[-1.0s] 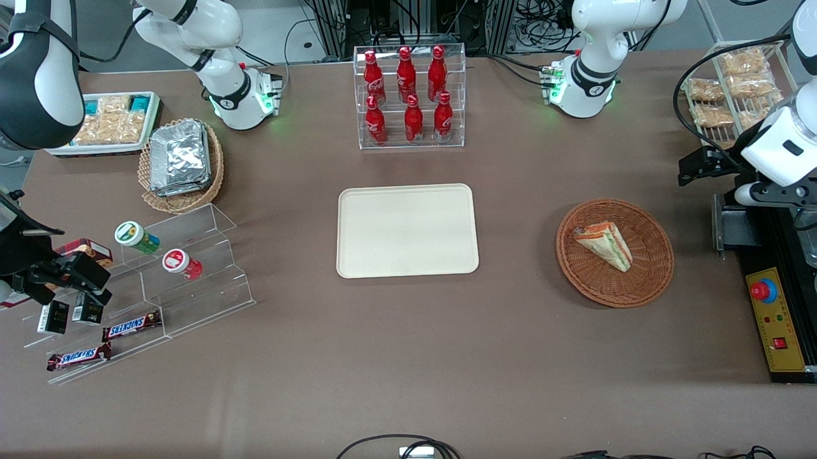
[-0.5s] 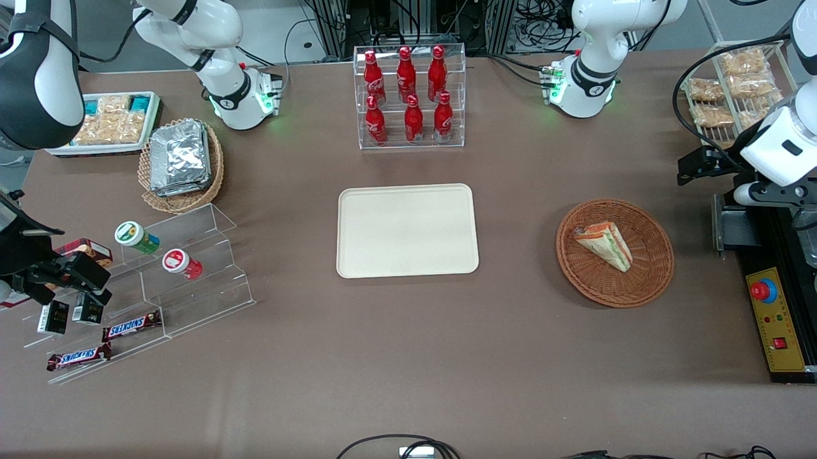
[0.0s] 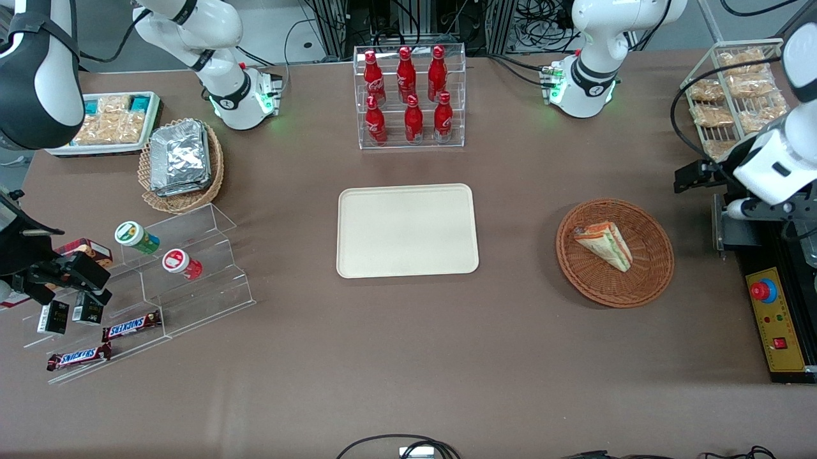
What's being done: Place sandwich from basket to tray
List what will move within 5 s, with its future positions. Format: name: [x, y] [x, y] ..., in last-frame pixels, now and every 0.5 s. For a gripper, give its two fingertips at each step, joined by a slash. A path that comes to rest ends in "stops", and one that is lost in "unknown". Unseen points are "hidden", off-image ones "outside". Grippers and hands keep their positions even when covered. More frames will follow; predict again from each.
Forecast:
wrapped triangular sandwich: [605, 245] [605, 245] [605, 245] [605, 245] [605, 245] [605, 245] [605, 245] [609, 244] [617, 244] [599, 249] [546, 244]
gripper: [677, 189]/[726, 190] [656, 215]/[698, 208] [630, 233]/[664, 217] [605, 242]/[632, 221] [600, 245]/[625, 221] [596, 244]/[619, 221] [591, 248]/[613, 225] [597, 243]/[605, 234] [611, 239]/[617, 232] [599, 240]/[604, 236] [537, 229]/[543, 227]

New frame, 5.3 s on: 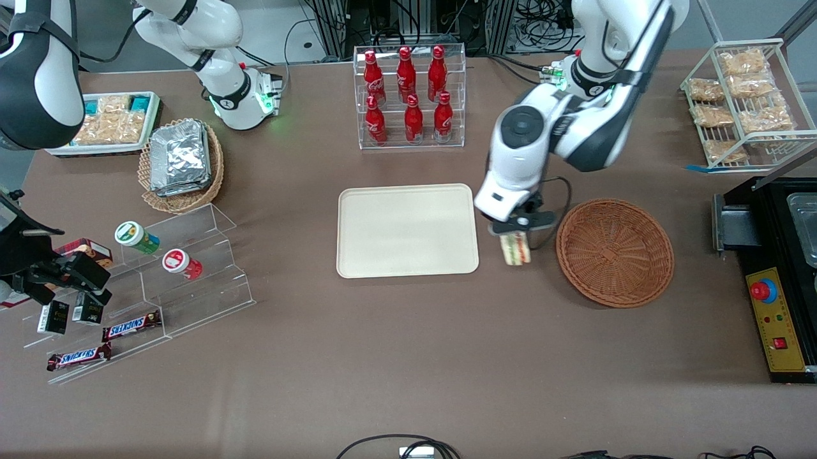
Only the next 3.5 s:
wrapped triangular sandwich: [514, 241] [463, 229] [439, 223] stops
gripper: [505, 221]/[511, 220] [456, 213]/[463, 213] [436, 209]/[445, 210] [430, 208]/[452, 210] [427, 213]/[460, 213] [455, 241]/[491, 234] [509, 260]/[547, 245] [568, 262]/[608, 244]

